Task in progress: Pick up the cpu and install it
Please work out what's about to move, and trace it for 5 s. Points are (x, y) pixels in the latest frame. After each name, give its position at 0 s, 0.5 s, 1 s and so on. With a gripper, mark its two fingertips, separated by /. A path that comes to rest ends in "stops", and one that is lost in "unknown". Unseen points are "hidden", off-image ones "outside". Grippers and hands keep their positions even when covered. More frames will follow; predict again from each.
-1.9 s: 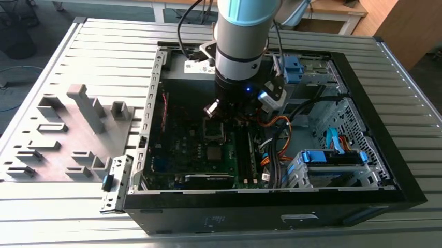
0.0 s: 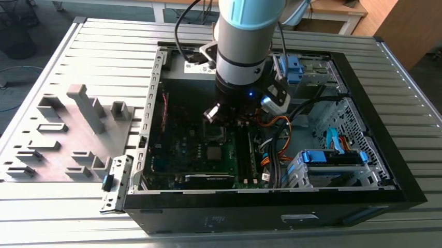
metal CPU socket retention frame: (214, 132) (214, 132) (214, 133) (214, 133) (214, 134) (214, 135) (214, 137) (214, 138) (214, 138) stops
gripper: (229, 126)/(229, 126) (230, 127)/(229, 127) (230, 129)/(230, 129) (230, 130)/(230, 131) (230, 133)/(230, 133) (231, 135)/(230, 135) (231, 137)/(231, 137) (231, 139)/(231, 139) stops

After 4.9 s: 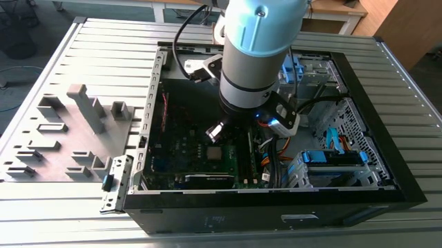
metal CPU socket retention frame: (214, 140) (214, 148) (214, 154) stops

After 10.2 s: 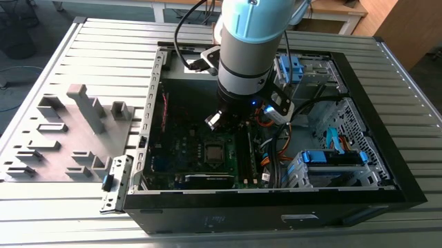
gripper: (231, 130)/(231, 130) (231, 130)/(231, 130) (229, 130)/(229, 130) (225, 130)/(225, 131) (221, 131)/(220, 131) (217, 132)/(217, 132) (217, 136)/(217, 136) (217, 140)/(217, 140) stops

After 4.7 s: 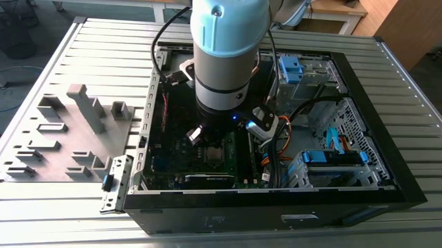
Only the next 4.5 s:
gripper: (217, 143)/(217, 144) (217, 143)/(217, 143) (217, 142)/(217, 142) (217, 142)/(217, 142) (217, 141)/(217, 141) (217, 140)/(217, 140) (218, 138)/(217, 138) (218, 135)/(218, 136) stops

